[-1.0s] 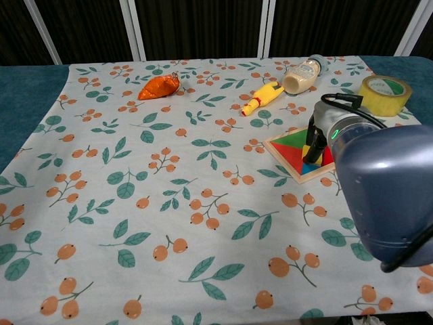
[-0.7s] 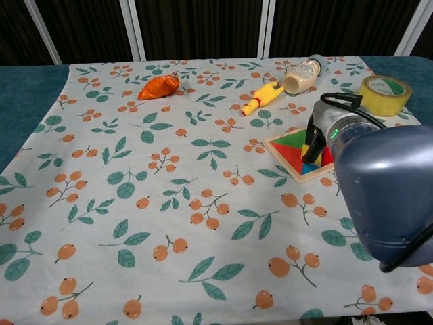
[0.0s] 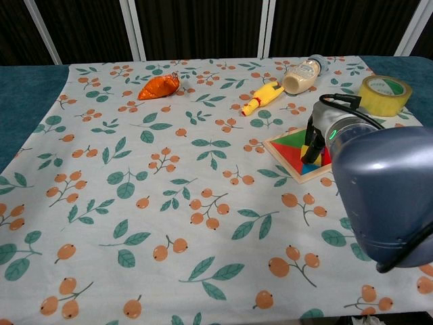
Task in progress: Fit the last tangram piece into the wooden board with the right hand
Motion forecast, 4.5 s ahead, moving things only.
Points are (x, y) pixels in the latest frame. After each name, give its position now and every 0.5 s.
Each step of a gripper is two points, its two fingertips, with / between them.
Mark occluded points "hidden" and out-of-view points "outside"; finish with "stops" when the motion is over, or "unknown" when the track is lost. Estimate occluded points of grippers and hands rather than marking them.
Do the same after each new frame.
right gripper: (304, 161)/(309, 146) (304, 161)/(309, 146) (306, 162)/(310, 144) (303, 161)/(305, 131) (295, 159)/(295, 141) (300, 161)/(299, 148) (307, 161)/(305, 147) (315, 147)/(314, 118) (344, 104)/(346, 38) outside

